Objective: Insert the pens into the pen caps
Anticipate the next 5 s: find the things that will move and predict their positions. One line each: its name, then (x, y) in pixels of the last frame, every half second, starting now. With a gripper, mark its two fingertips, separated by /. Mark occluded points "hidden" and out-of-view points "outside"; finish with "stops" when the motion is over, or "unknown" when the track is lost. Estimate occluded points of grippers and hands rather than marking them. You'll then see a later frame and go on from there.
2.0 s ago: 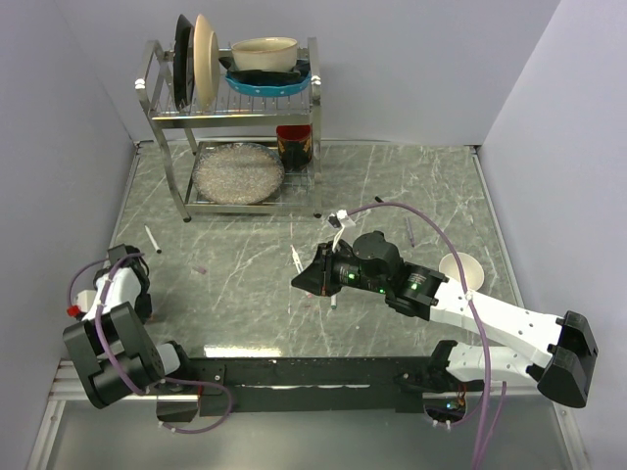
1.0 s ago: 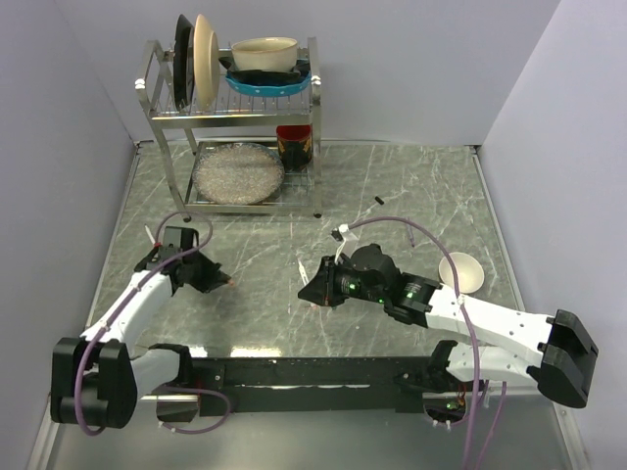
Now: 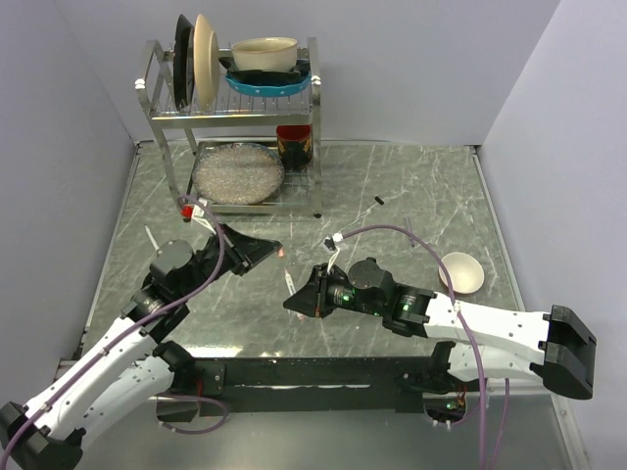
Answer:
white pen with orange tip: (293, 294) (291, 289) (289, 283) (289, 279) (288, 264) (288, 258) (290, 259) (290, 263) (288, 267) (288, 271) (291, 276)
orange pen cap: (280, 252) (279, 250) (280, 251) (282, 252) (282, 240) (283, 234) (284, 235) (285, 240) (283, 243) (282, 246) (285, 252)
robot's left gripper: (279, 243)/(279, 243) (276, 240)/(276, 239) (278, 243)/(278, 243) (281, 245)/(281, 245) (283, 251)/(286, 248) (291, 257)/(295, 254) (295, 256)/(295, 256) (295, 262)/(295, 262) (294, 258)/(299, 262) (293, 251)/(298, 257) (288, 242)/(293, 248)
robot's right gripper: (285, 303)/(287, 302) (281, 296)/(283, 295) (280, 291)/(282, 290) (280, 285)/(282, 284) (280, 278)/(283, 277) (281, 270)/(284, 269) (277, 277)/(284, 271) (278, 287)/(280, 284) (277, 291)/(278, 290) (278, 296)/(279, 294) (279, 300)/(280, 298)

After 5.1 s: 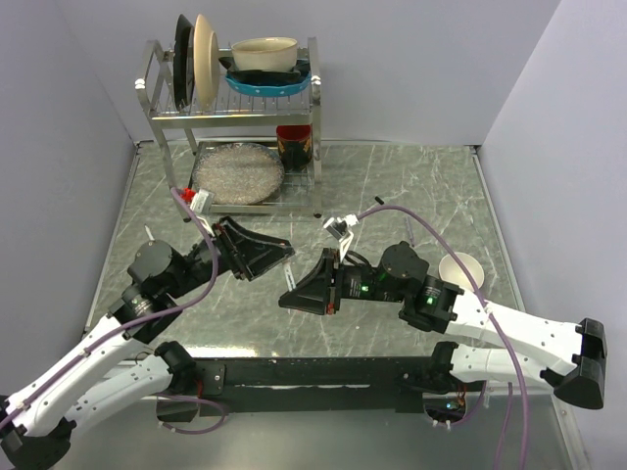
white pen with orange tip: (291, 277) (292, 279) (293, 276) (295, 272) (295, 275) (296, 277) (296, 274) (293, 269) (301, 276) (308, 285) (314, 289)
orange pen cap: (285, 253) (286, 254) (285, 252) (284, 248) (281, 251) (282, 252) (280, 250) (279, 245) hidden hidden (318, 273)
robot's left gripper: (288, 242)/(293, 247) (292, 243)/(292, 243) (292, 244)/(292, 245) (290, 239)/(290, 239) (288, 241)/(288, 241) (290, 245)/(290, 245) (289, 245)/(289, 245) (286, 237)/(286, 237) (309, 248)/(309, 248) (308, 260)/(308, 260) (316, 277)/(317, 277)
robot's right gripper: (280, 300)/(280, 298) (281, 301)/(282, 299) (285, 294)/(286, 292) (283, 286)/(285, 284) (287, 286)/(288, 284) (287, 289)/(288, 288) (288, 286)/(289, 284) (286, 281)/(287, 279) (325, 305)/(333, 291) (345, 283)/(365, 274) (350, 275)/(374, 271)

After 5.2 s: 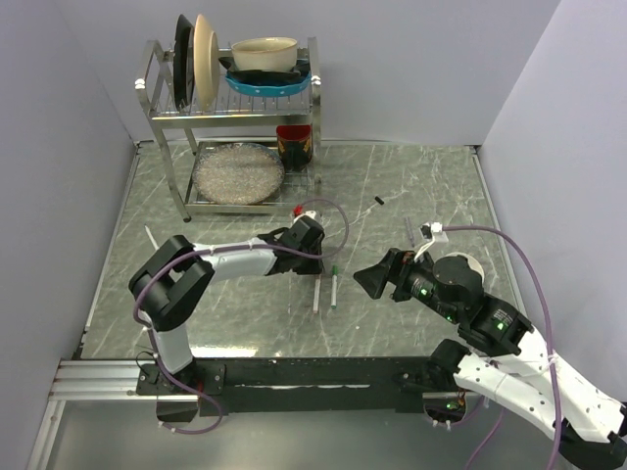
purple pen: (409, 232) hidden (409, 232) (408, 231) (404, 240) (383, 255) (349, 254) (345, 255) (341, 256) (337, 258) (336, 259)
robot's left gripper: (316, 270)/(322, 270) (294, 244)/(324, 241) (248, 242)/(281, 246) (242, 245)/(275, 250) (252, 247)/(281, 253) (277, 248)/(303, 252) (318, 240)/(339, 245) (338, 251)/(349, 254) (339, 266)/(340, 266) (334, 269)/(335, 269) (333, 273)/(333, 273)
robot's right gripper: (355, 273)/(381, 272) (370, 246)/(403, 251) (399, 216)/(417, 221) (401, 213)/(414, 216) (407, 223)/(407, 223) (388, 241)/(388, 241) (358, 230)/(358, 230) (357, 224)/(357, 224) (351, 224)/(364, 226) (355, 253)/(368, 231) (345, 257)/(355, 234)

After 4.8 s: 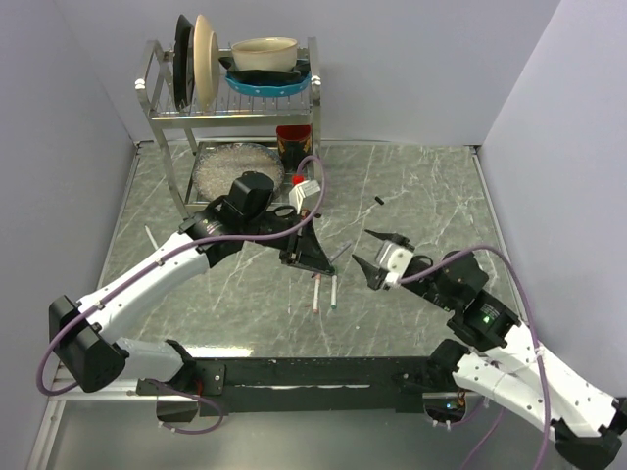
purple pen: (335, 257) (337, 261) (336, 268) (330, 275) (328, 276) (333, 273) (335, 272) (333, 272) (320, 275) (300, 288) (294, 289)
translucent purple pen cap: hidden hidden hidden (200, 269) (200, 269) (200, 269) (200, 269) (200, 269) (214, 264) (285, 232) (294, 241)
robot's left gripper: (333, 272)/(333, 272) (334, 275)/(334, 275) (335, 277)/(336, 276) (329, 258)/(344, 246) (232, 204)/(249, 183) (192, 265)/(201, 249) (194, 272)/(202, 260) (198, 271)/(200, 267) (206, 259)/(206, 259) (283, 226)/(283, 225) (295, 234)/(295, 234)
robot's right gripper: (351, 254)/(363, 230) (339, 258)/(347, 238) (332, 259)/(335, 250) (328, 268)/(329, 266) (329, 285)/(330, 282) (324, 280)/(326, 278) (326, 279)/(328, 277) (326, 277)/(328, 275) (310, 289)/(312, 287) (289, 304)/(291, 302) (283, 304)/(285, 303)

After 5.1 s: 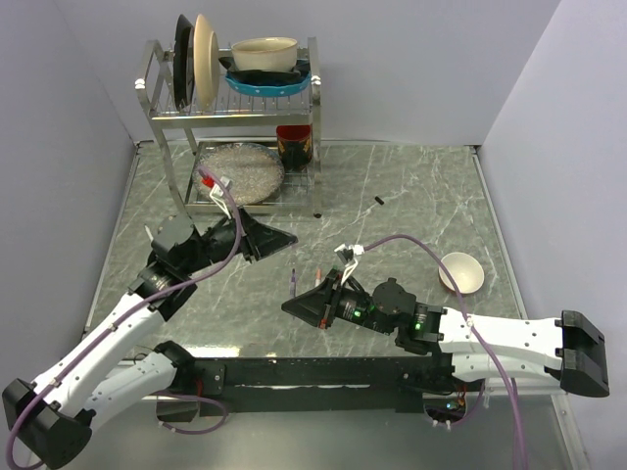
purple pen: (293, 289) (293, 289) (293, 288) (293, 288) (291, 287) (292, 286) (292, 278) (293, 270) (292, 274) (292, 272) (294, 265)
translucent purple pen cap: (295, 244) (295, 252) (295, 260) (294, 264) (293, 265) (292, 267) (292, 261) (294, 252) (292, 256) (290, 255) (291, 249)
robot's left gripper: (296, 237)/(296, 237) (296, 248)/(296, 248) (296, 256)/(296, 256) (295, 258)/(295, 258) (295, 259)/(295, 259) (293, 261)/(293, 261) (292, 262)/(292, 262) (289, 260)/(296, 268) (292, 238)/(302, 247) (300, 244)/(300, 245) (301, 239)/(301, 239)
robot's right gripper: (283, 304)/(284, 303) (283, 303)/(284, 302) (284, 301)/(285, 299) (283, 302)/(284, 301) (281, 302)/(282, 301) (282, 301)/(283, 300) (284, 292)/(285, 291) (284, 280)/(285, 279) (282, 287)/(283, 286) (287, 283)/(288, 282) (290, 274)/(291, 273)

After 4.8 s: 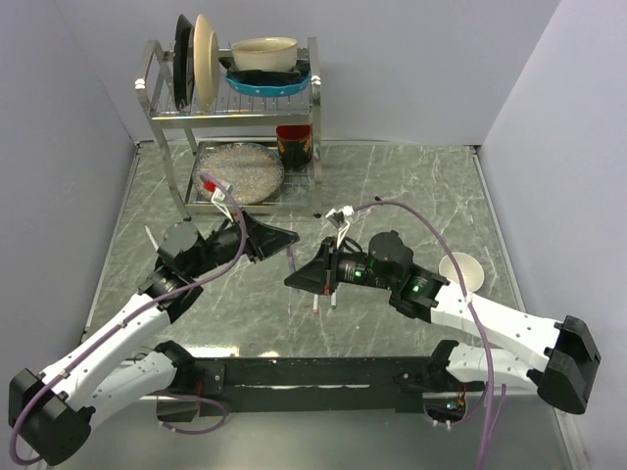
purple pen: (293, 266) (298, 261) (303, 262) (300, 285) (304, 292) stops
translucent purple pen cap: (289, 251) (294, 246) (302, 248) (299, 271) (303, 279) stops
white pen with black end: (152, 239) (152, 239) (152, 239) (152, 239) (152, 239) (152, 239) hidden (152, 239) (150, 241) (157, 247) (191, 252)
robot's left gripper: (299, 239)/(299, 239) (304, 236)/(304, 236) (310, 237)/(311, 237) (304, 266)/(305, 265) (301, 274)/(306, 273) (265, 242)/(280, 235) (154, 255)/(165, 239) (146, 248)/(158, 235) (143, 251)/(155, 240) (150, 247)/(150, 246) (219, 255)/(220, 255)
robot's right gripper: (286, 276)/(287, 275) (292, 272)/(293, 271) (315, 266)/(324, 256) (337, 268)/(354, 261) (341, 263)/(364, 262) (345, 259)/(370, 260) (350, 257)/(373, 257) (351, 257)/(374, 257) (352, 257)/(375, 256) (355, 257)/(379, 256) (348, 260)/(368, 264)

